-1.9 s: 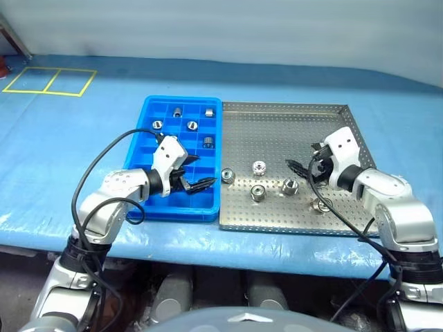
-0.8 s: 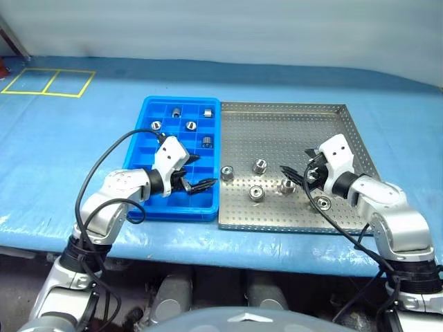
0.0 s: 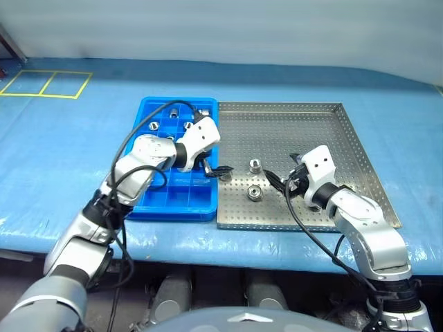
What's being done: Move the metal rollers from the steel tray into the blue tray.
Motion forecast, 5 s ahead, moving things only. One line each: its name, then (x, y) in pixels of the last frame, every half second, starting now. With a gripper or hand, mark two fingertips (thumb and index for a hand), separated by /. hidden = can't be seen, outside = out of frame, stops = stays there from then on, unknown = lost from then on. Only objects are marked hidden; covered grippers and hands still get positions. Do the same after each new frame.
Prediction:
metal roller: (255, 166) (247, 164) (243, 160) (243, 157) (241, 156) (237, 155) (238, 155) (239, 154) (237, 155) (240, 153) (220, 150)
metal roller: (255, 193) (247, 191) stops
metal roller: (284, 185) (278, 182) (276, 181) (278, 182) (277, 181) (275, 181) (276, 181) (278, 182) (275, 181) (275, 181) hidden
metal roller: (225, 174) (217, 174) stops
blue compartment tray: (172, 158) (162, 159) stops
left gripper: (234, 169)/(217, 147) (246, 172)/(233, 154) (247, 165)/(236, 152) (248, 154)/(234, 145) (252, 156)/(238, 144) (247, 156)/(234, 146) (252, 142)/(239, 131) (250, 154)/(235, 142) (249, 159)/(235, 147) (248, 156)/(236, 146) (227, 153)/(214, 146)
right gripper: (263, 169)/(289, 154) (263, 173)/(290, 159) (262, 173)/(289, 158) (255, 171)/(281, 155) (254, 173)/(281, 158) (256, 173)/(283, 158) (255, 176)/(280, 160) (251, 174)/(275, 158) (254, 175)/(279, 160) (254, 173)/(280, 159) (249, 173)/(274, 157)

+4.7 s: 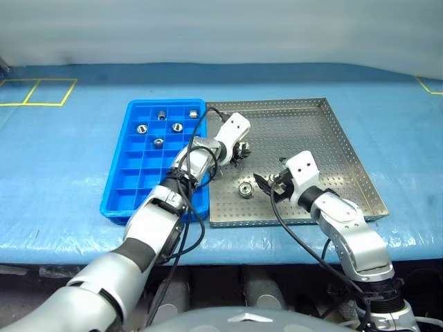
metal roller: (243, 148) (205, 151) (168, 155) (145, 156) (142, 158) (135, 161) (133, 161) (133, 161) hidden (154, 152) hidden
metal roller: (246, 190) (249, 191) (252, 192) (254, 192) (253, 191) (247, 189) (245, 182) (218, 171) (160, 159) (143, 192) hidden
metal roller: (216, 173) (220, 173) (223, 172) (226, 173) (225, 174) hidden hidden hidden (228, 172) (234, 172) (235, 173)
metal roller: hidden hidden hidden (313, 174) hidden (302, 170) (300, 169) (305, 171) (315, 176) (322, 180) (323, 181)
blue compartment tray: (161, 160) (166, 159) (170, 158) (172, 157) (170, 157) (162, 159) (161, 159) (165, 158) (176, 155) stops
left gripper: (250, 151)/(237, 142) (212, 154)/(199, 148) (175, 158)/(161, 153) (172, 155)/(153, 149) (245, 162)/(226, 148) (251, 192)/(238, 178) (251, 186)/(238, 175) (226, 173)/(211, 164) (169, 159)/(152, 155) (155, 185)/(135, 185) (220, 164)/(195, 148)
right gripper: (253, 174)/(279, 158) (247, 173)/(271, 157) (240, 173)/(264, 155) (241, 175)/(264, 157) (261, 187)/(285, 168) (268, 193)/(293, 176) (264, 193)/(289, 175) (252, 188)/(275, 168) (230, 183)/(249, 159) (227, 183)/(244, 160) (247, 185)/(268, 164)

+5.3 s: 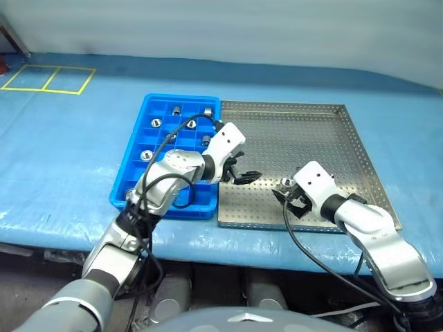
metal roller: (147, 156) (131, 162) (123, 166) (127, 164) (141, 158) (132, 162) (127, 165) (127, 165) (135, 157) hidden hidden
metal roller: (132, 196) (123, 202) (116, 203) (119, 201) (132, 195) (124, 199) (120, 201) (120, 201) hidden hidden hidden
metal roller: (285, 185) (275, 180) (268, 176) (266, 174) (278, 177) (271, 174) (264, 169) (263, 146) (194, 156) hidden hidden
metal roller: hidden hidden hidden hidden hidden hidden hidden (213, 175) (221, 172) (225, 172) (227, 172)
metal roller: hidden (297, 167) (292, 165) (292, 165) hidden hidden (294, 165) (295, 166) (308, 172) (312, 175) (314, 176)
blue compartment tray: (174, 156) (159, 160) (151, 162) (155, 161) (167, 157) (159, 160) (154, 162) (155, 162) (164, 157) (168, 156) (170, 156)
left gripper: (262, 174)/(244, 154) (280, 185)/(266, 167) (277, 181)/(264, 168) (276, 169)/(264, 157) (282, 172)/(263, 156) (276, 176)/(261, 162) (269, 175)/(258, 163) (270, 151)/(256, 141) (200, 162)/(186, 153) (184, 165)/(167, 156) (186, 164)/(166, 154)
right gripper: (271, 190)/(296, 169) (278, 198)/(305, 180) (280, 198)/(308, 180) (274, 191)/(301, 174) (267, 183)/(291, 165) (270, 192)/(297, 174) (272, 196)/(299, 178) (266, 192)/(290, 172) (252, 184)/(274, 164) (248, 182)/(270, 162) (247, 181)/(269, 160)

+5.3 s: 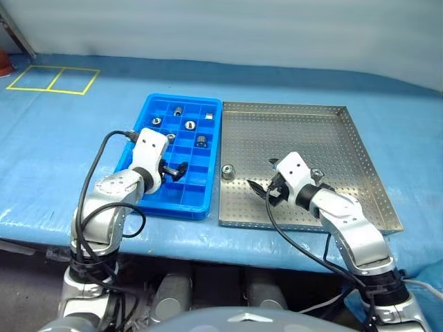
metal roller: hidden hidden hidden hidden hidden hidden hidden (149, 151) (155, 148) (148, 151) (138, 154)
metal roller: hidden hidden hidden hidden hidden hidden (156, 172) (166, 169) (172, 167) (164, 169) (154, 173)
metal roller: (228, 172) (226, 172) (226, 172) (227, 172) (229, 171) (229, 165) (227, 154) (194, 147) (190, 147) hidden hidden
metal roller: hidden hidden (320, 202) (320, 202) (320, 202) hidden hidden (334, 214) (332, 213) (326, 210) (316, 204)
metal roller: (316, 176) (313, 175) (313, 175) (313, 175) (313, 175) (313, 175) (312, 174) (323, 181) (328, 184) hidden hidden
blue compartment tray: (171, 156) (169, 156) (169, 156) (168, 156) (168, 156) (168, 156) (167, 156) (177, 154) (181, 153) (176, 154) (167, 156)
left gripper: (187, 163)/(165, 153) (200, 169)/(174, 151) (195, 171)/(170, 154) (194, 172)/(169, 155) (195, 173)/(170, 156) (188, 172)/(163, 155) (178, 170)/(151, 155) (160, 182)/(132, 171) (164, 183)/(135, 172) (195, 178)/(168, 164) (237, 174)/(212, 154)
right gripper: (246, 180)/(269, 160) (226, 179)/(244, 160) (221, 177)/(236, 162) (221, 176)/(235, 164) (221, 176)/(234, 164) (219, 169)/(233, 157) (216, 159)/(231, 147) (186, 153)/(199, 140) (183, 154)/(195, 140) (217, 157)/(230, 147) (264, 163)/(280, 159)
white-gloved human hand: outside (307, 140)/(297, 135) (254, 162)/(247, 156) (233, 168)/(224, 164) (319, 147)/(307, 143) (377, 142)/(366, 138) (384, 152)/(375, 150) (399, 169)/(391, 167) (406, 180)/(397, 178) (392, 168)/(383, 163) (372, 144)/(362, 135)

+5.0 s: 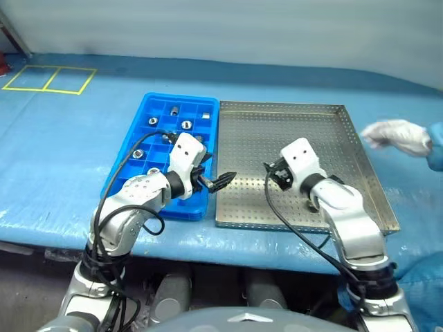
metal roller: (138, 154) (131, 157) (129, 158) (126, 159) (128, 158) (129, 158) (131, 157) (141, 153) (138, 154) (134, 156) (132, 157)
metal roller: (316, 204) (295, 194) (275, 185) (255, 176) (256, 175) (257, 175) (246, 171) (183, 181) hidden hidden hidden
metal roller: hidden hidden hidden hidden hidden (304, 172) (305, 172) (312, 177) (311, 176) (308, 174) (303, 172)
blue compartment tray: (167, 156) (160, 157) (158, 158) (155, 158) (157, 158) (158, 158) (159, 158) (167, 155) (167, 156) (163, 156) (161, 157)
left gripper: (237, 174)/(212, 154) (237, 172)/(215, 154) (233, 171)/(210, 154) (228, 169)/(206, 153) (219, 167)/(196, 151) (216, 168)/(193, 153) (197, 169)/(173, 154) (152, 179)/(125, 167) (170, 182)/(144, 168) (204, 182)/(180, 166) (231, 183)/(209, 164)
right gripper: (264, 163)/(280, 159) (275, 172)/(293, 163) (278, 180)/(297, 169) (280, 189)/(300, 174) (254, 182)/(274, 172) (250, 173)/(265, 166) (237, 171)/(251, 163) (175, 185)/(187, 171) (200, 181)/(216, 169) (247, 171)/(267, 162) (286, 165)/(309, 158)
white-gloved human hand: (372, 144)/(362, 135) (320, 147)/(312, 138) (288, 162)/(281, 154) (256, 177)/(251, 169) (337, 151)/(328, 146) (418, 208)/(406, 194) (417, 208)/(406, 195) (425, 218)/(414, 204) (424, 217)/(414, 204) (421, 213)/(410, 200) (418, 210)/(407, 197)

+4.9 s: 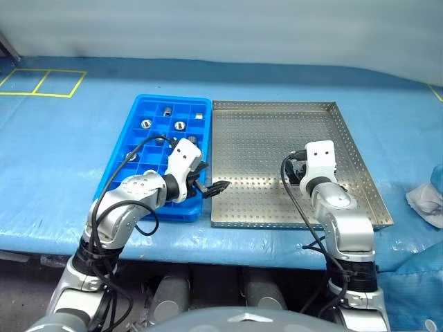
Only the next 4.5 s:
metal roller: hidden hidden hidden (180, 149) (223, 151) (291, 180) (282, 175) stops
metal roller: (305, 172) (298, 170) (266, 165) (208, 164) (189, 173) (192, 178) hidden hidden hidden hidden
left gripper: (230, 183)/(208, 164) (222, 181)/(200, 163) (196, 174)/(173, 159) (167, 168)/(141, 155) (168, 170)/(142, 157) (184, 169)/(158, 156) (226, 166)/(203, 150) (238, 163)/(215, 146) (236, 164)/(214, 147) (230, 164)/(206, 149)
right gripper: (285, 163)/(308, 156) (284, 166)/(305, 160) (254, 165)/(273, 158) (198, 168)/(215, 158) (179, 172)/(198, 160) (199, 162)/(221, 152) (263, 158)/(286, 154) (277, 169)/(298, 163) (270, 173)/(290, 165) (269, 174)/(287, 166)
white-gloved human hand: (418, 210)/(407, 197) (329, 153)/(319, 145) (228, 128)/(219, 124) (179, 147)/(173, 141) (224, 147)/(219, 140) (333, 173)/(321, 167) (438, 191)/(427, 183) (441, 205)/(432, 198) (442, 206)/(435, 200) (442, 207)/(436, 201)

